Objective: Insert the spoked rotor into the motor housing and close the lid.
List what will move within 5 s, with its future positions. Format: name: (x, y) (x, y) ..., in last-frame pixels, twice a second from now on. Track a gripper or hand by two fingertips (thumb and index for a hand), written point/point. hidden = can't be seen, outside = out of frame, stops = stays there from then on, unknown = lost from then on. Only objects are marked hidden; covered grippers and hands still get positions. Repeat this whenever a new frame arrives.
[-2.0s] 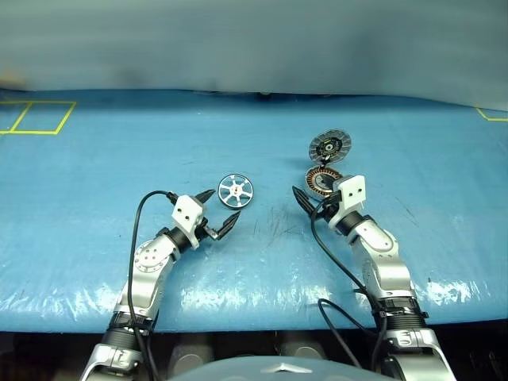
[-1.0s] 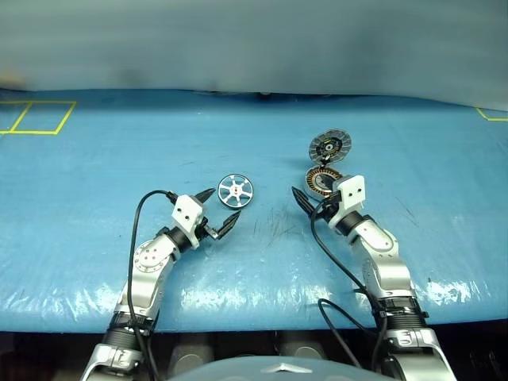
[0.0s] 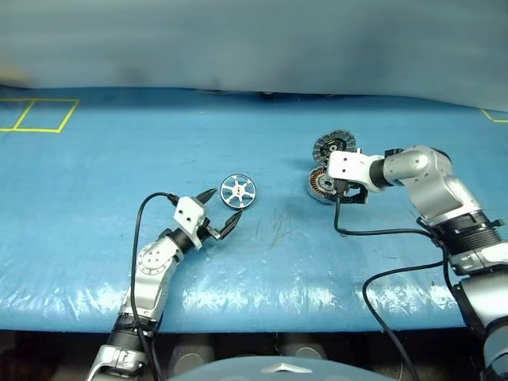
motor housing with copper coils: (327, 185) (330, 186) (333, 187) (332, 187) (331, 187) (317, 197) (284, 224) (258, 233) (261, 234) (274, 213) (346, 198)
round motor lid: (334, 148) (338, 148) (341, 149) (337, 149) (337, 150) (324, 160) (292, 184) (263, 194) (258, 193) (279, 175) (356, 163)
left gripper: (217, 188)/(242, 210) (212, 190)/(238, 210) (214, 190)/(240, 210) (216, 189)/(241, 210) (215, 190)/(241, 211) (214, 192)/(239, 212) (212, 195)/(238, 215) stops
right gripper: (325, 198)/(330, 167) (324, 209)/(330, 179) (328, 212)/(334, 183) (332, 210)/(338, 182) (329, 212)/(335, 187) (314, 216)/(319, 199) (279, 244)/(287, 225) (249, 260)/(257, 229) (276, 233)/(296, 206) (315, 237)/(340, 222) (317, 233)/(342, 220)
human hand: outside outside outside outside outside outside outside (475, 313)/(476, 323) (300, 199)/(296, 195) (283, 201)/(287, 194) (359, 189)/(364, 183)

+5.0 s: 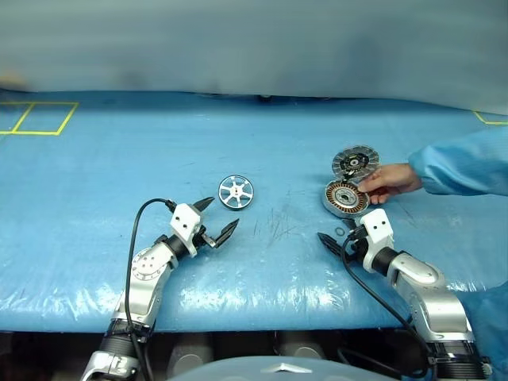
motor housing with copper coils: (346, 198) (347, 195) (350, 196) (353, 198) (353, 198) (337, 197) (291, 215) (271, 221) stops
round motor lid: (356, 163) (343, 158) (349, 161) (352, 162) (352, 162) (344, 163) (300, 181) (255, 187) stops
right gripper: (317, 233)/(342, 220) (331, 222)/(356, 205) (337, 212)/(356, 188) (342, 217)/(355, 194) (341, 217)/(352, 198) (327, 213)/(337, 197) (279, 233)/(290, 213) (252, 245)/(270, 217) (277, 235)/(287, 204) (289, 231)/(279, 204) (291, 238)/(278, 212)

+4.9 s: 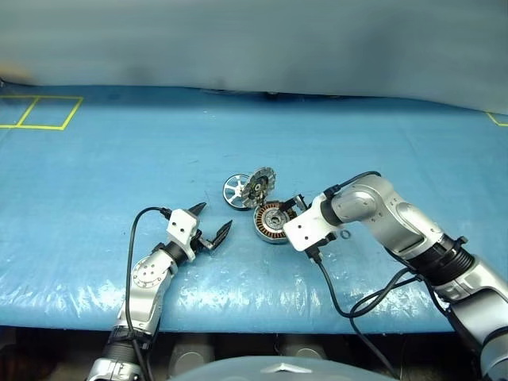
motor housing with copper coils: (275, 221) (276, 221) (281, 223) (283, 230) (275, 228) (266, 230) stops
round motor lid: (259, 187) (261, 187) (272, 185) (289, 189) (288, 190) (266, 190) stops
small ring washer: (345, 234) (346, 234) (348, 236) hidden hidden hidden (342, 233) (342, 234) (331, 233) (280, 218) (262, 226)
left gripper: (206, 202)/(233, 220) (207, 203)/(234, 220) (208, 204)/(234, 222) (209, 205)/(235, 223) (208, 207)/(234, 225) (209, 207)/(234, 225) (212, 209)/(236, 229) (217, 209)/(240, 231) stops
right gripper: (291, 237)/(279, 210) (291, 240)/(278, 220) (290, 241)/(282, 222) (284, 250)/(284, 230) (268, 248)/(274, 227) (253, 245)/(273, 219) (309, 231)/(332, 214) (326, 233)/(348, 225) (325, 233)/(332, 228) (276, 222)/(280, 213) (257, 229)/(262, 221)

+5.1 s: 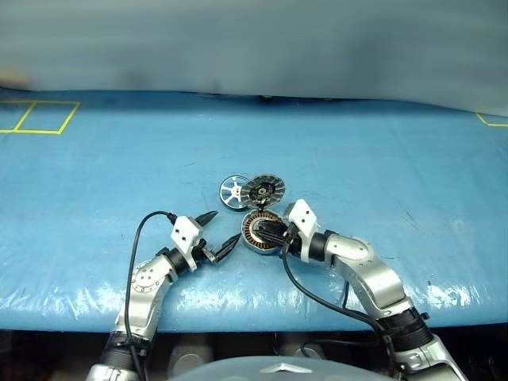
left gripper: (217, 211)/(240, 233) (220, 213)/(243, 237) (222, 214)/(244, 241) (225, 217)/(246, 244) (225, 217)/(246, 244) (224, 217)/(245, 245) (223, 218)/(245, 245) (211, 197)/(235, 218) (217, 167)/(229, 199) (228, 173)/(225, 201) (237, 178)/(221, 198)
right gripper: (253, 230)/(258, 222) (255, 230)/(260, 221) (256, 229)/(260, 221) (248, 239)/(264, 210) (252, 231)/(260, 214) (258, 227)/(259, 222) (259, 226)/(260, 221) (263, 223)/(264, 219) (268, 225)/(270, 221) (270, 224)/(272, 220) (273, 225)/(275, 221)

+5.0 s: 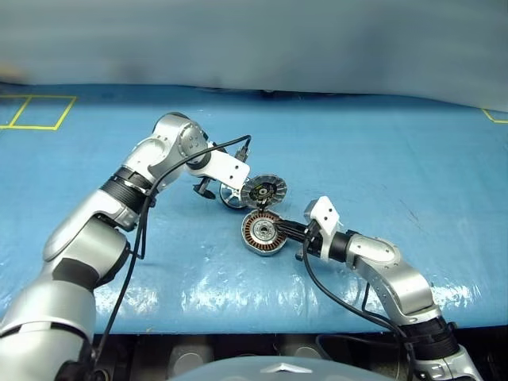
spoked rotor: (237, 192) (237, 192) (237, 192) (233, 193) (223, 196) (214, 204) (224, 212) (240, 215) (250, 216) (260, 217) (262, 221)
left gripper: (237, 178)/(221, 198) (237, 182)/(225, 196) (238, 186)/(229, 196) (234, 188)/(230, 194) (224, 191)/(220, 196) (211, 200)/(209, 205) (217, 210)/(216, 216) (233, 214)/(232, 220) (242, 214)/(241, 219) (252, 214)/(250, 219) (254, 208)/(252, 218)
right gripper: (273, 225)/(275, 221) (273, 225)/(275, 221) (270, 226)/(272, 222) (268, 226)/(271, 222) (269, 225)/(271, 221) (270, 222)/(272, 218) (275, 224)/(277, 220) (285, 230)/(288, 226) (286, 230)/(289, 227) stops

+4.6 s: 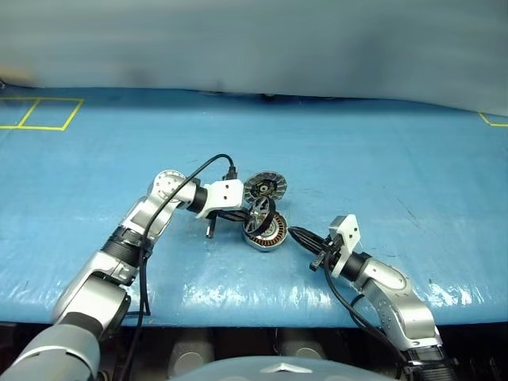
spoked rotor: (260, 217) (263, 222) (265, 226) (264, 227) (263, 227) (262, 227) (260, 227) (260, 228) hidden hidden hidden
round motor lid: (264, 188) (264, 188) (264, 188) (263, 189) (262, 190) (261, 192) (259, 197) (261, 202) (261, 228) (256, 229) (252, 230)
left gripper: (252, 213)/(250, 218) (255, 207)/(252, 217) (256, 202)/(254, 217) (248, 211)/(248, 224) (239, 220)/(242, 231) (230, 228)/(234, 237) (220, 230)/(225, 237) (221, 230)/(226, 238) (221, 230)/(226, 238) (226, 231)/(232, 239) (229, 234)/(234, 242)
right gripper: (288, 230)/(291, 227) (289, 229)/(292, 226) (291, 227)/(293, 224) (281, 209)/(284, 205) (272, 191)/(275, 187) (267, 182)/(270, 178) (271, 197)/(274, 192) (263, 176)/(266, 171) (255, 217)/(258, 212) (254, 215)/(260, 208) (253, 222)/(265, 206)

